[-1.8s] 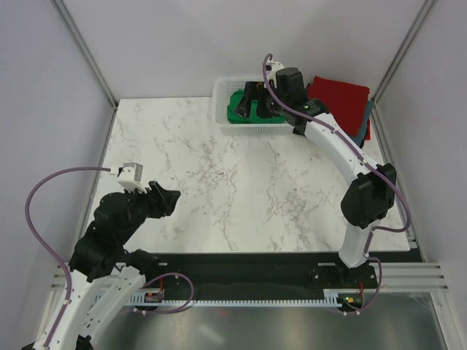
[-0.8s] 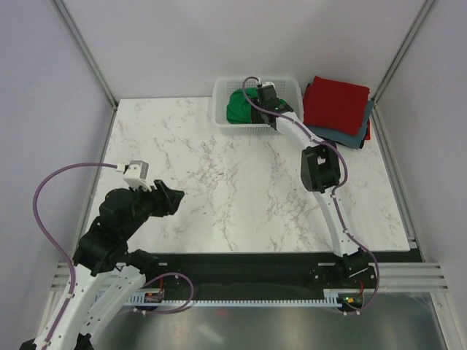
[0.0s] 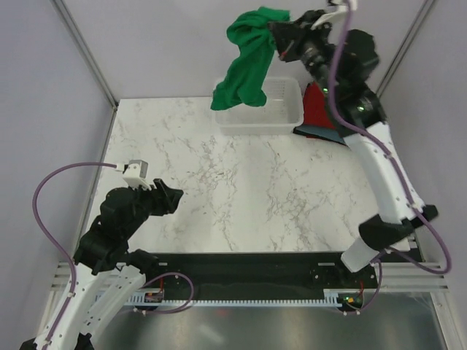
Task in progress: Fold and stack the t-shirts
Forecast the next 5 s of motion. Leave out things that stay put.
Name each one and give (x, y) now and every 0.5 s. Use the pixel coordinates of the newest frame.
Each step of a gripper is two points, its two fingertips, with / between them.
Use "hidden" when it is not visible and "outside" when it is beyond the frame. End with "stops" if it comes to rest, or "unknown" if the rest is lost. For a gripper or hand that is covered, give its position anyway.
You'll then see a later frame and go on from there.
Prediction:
green t-shirt: (247, 61) (251, 192) (252, 202) (252, 202) (252, 202) (257, 206) (265, 214) (268, 216) (268, 216) (267, 216) (262, 216)
robot's right gripper: (270, 25)/(270, 25) (304, 162)/(327, 171) (252, 192)/(274, 191) (211, 166)/(233, 163) (221, 176)/(235, 172) (225, 171)/(225, 171) (293, 190)/(314, 202) (249, 197)/(275, 197) (216, 217)/(230, 210) (224, 216)/(227, 214) (222, 205)/(223, 204)

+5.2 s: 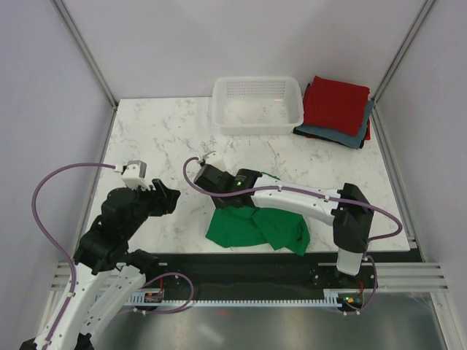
green t-shirt: (260, 216) (263, 216) (271, 216) (269, 212) (262, 183) (253, 146) (250, 192) (254, 198) (247, 198) stops
robot's left gripper: (164, 191)/(179, 191) (164, 191)/(179, 191) (199, 195)/(211, 194) (223, 206)/(230, 206) (224, 165)/(224, 165) (148, 131)/(148, 131) (131, 148)/(131, 148) (155, 179)/(155, 179) (158, 189)/(158, 189) stops
robot's right gripper: (220, 199)/(223, 198) (237, 201)/(237, 201) (304, 183)/(304, 183) (314, 192)/(314, 192) (321, 171)/(321, 171) (361, 136)/(361, 136) (370, 144)/(370, 144) (336, 135)/(336, 135) (296, 156)/(319, 159) (293, 217)/(304, 220) (287, 216)/(297, 219)

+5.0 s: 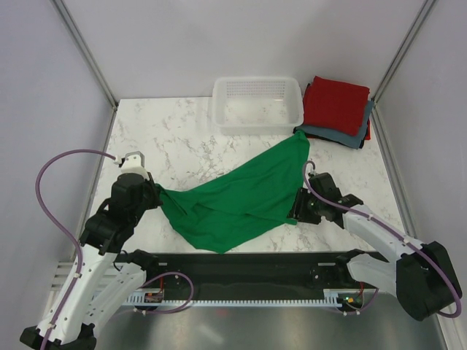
green t-shirt: (244, 198) (244, 198) (240, 198) (209, 203) (244, 210) (238, 224) (244, 232) (247, 235) (247, 235) (251, 218) (253, 202)
robot's left gripper: (158, 188)/(158, 188) (158, 189)/(158, 189) (158, 188)/(158, 188) (130, 149)/(130, 149) (50, 160)/(50, 160) (17, 171)/(17, 171) (164, 119)/(164, 119) (157, 151)/(175, 147) (173, 195)/(187, 189) (185, 174)/(198, 168) (185, 153)/(197, 147)
robot's right gripper: (287, 217)/(297, 219) (287, 221)/(296, 224) (290, 216)/(291, 217) (307, 153)/(307, 153) (376, 148)/(376, 148) (455, 178)/(455, 178) (315, 152)/(315, 152) (309, 150)/(333, 158) (283, 182)/(304, 188) (279, 158)/(297, 166) (292, 148)/(310, 157)

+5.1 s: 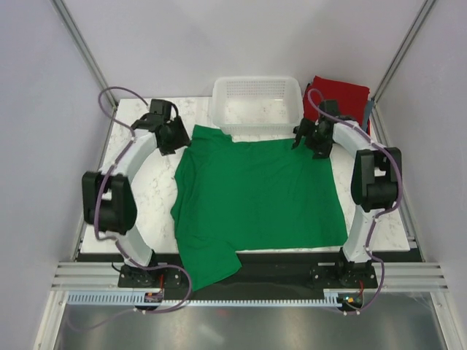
green t-shirt: (253, 198) (254, 198) (255, 198) (255, 198) (254, 196) (252, 188) (247, 180) stops
robot's left gripper: (176, 152)/(190, 145) (187, 216)/(202, 214) (194, 261)/(210, 262) (190, 273)/(207, 273) (203, 268)/(203, 268) (197, 233)/(197, 233) (197, 224)/(197, 224) (199, 224)/(199, 224) (199, 224)/(199, 224) (196, 213)/(196, 213) (183, 222)/(183, 222)
robot's right gripper: (294, 148)/(313, 157) (311, 182)/(332, 192) (309, 204)/(329, 216) (307, 204)/(328, 216) (305, 205)/(325, 218) (290, 178)/(308, 190) (311, 169)/(331, 180) (323, 194)/(336, 204) (327, 186)/(330, 188) (328, 185)/(328, 185) (334, 205)/(334, 205)

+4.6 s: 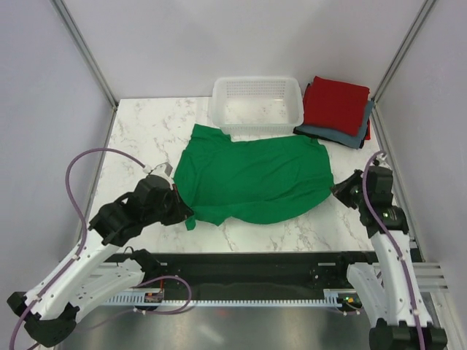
green t-shirt: (250, 177) (250, 179) (248, 177) (247, 174) (249, 174) (249, 174) (249, 174) (248, 175) (248, 194) (247, 201) (247, 201)
robot's left gripper: (192, 212)/(192, 212) (182, 222)/(182, 222) (184, 185)/(184, 185) (184, 169)/(184, 169) (165, 177)/(183, 171) (168, 220)/(183, 205) (172, 207)/(174, 203) (160, 180)/(160, 180) (149, 213)/(157, 198) (159, 185)/(173, 173) (179, 145)/(192, 140)
robot's right gripper: (331, 188)/(331, 188) (335, 206)/(335, 206) (335, 185)/(335, 185) (333, 175)/(333, 175) (327, 165)/(345, 181) (321, 201)/(334, 213) (327, 201)/(327, 201) (337, 193)/(337, 193) (328, 203)/(343, 218) (318, 182)/(334, 197) (308, 183)/(323, 196)

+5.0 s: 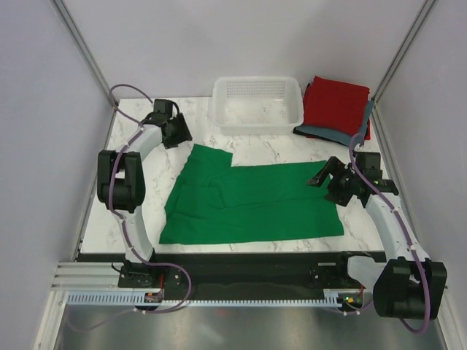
green t-shirt: (247, 201) (247, 201) (247, 201) (247, 201) (247, 201) (248, 201) (250, 203) (251, 210) (251, 213) (251, 213) (252, 205)
robot's left gripper: (179, 145)/(192, 140) (194, 144)/(203, 143) (198, 144)/(198, 144) (203, 144)/(203, 144) (204, 144)/(204, 144) (199, 145)/(199, 145) (185, 165)/(185, 165) (173, 191)/(173, 191) (173, 210)/(176, 208) (177, 211)/(179, 208) (192, 205)/(194, 203)
robot's right gripper: (308, 183)/(323, 196) (307, 187)/(323, 200) (315, 169)/(331, 181) (319, 155)/(333, 163) (323, 159)/(323, 159) (327, 155)/(327, 155) (332, 166)/(332, 166) (338, 181)/(338, 181) (337, 190)/(344, 195) (317, 175)/(333, 185) (297, 185)/(314, 191)

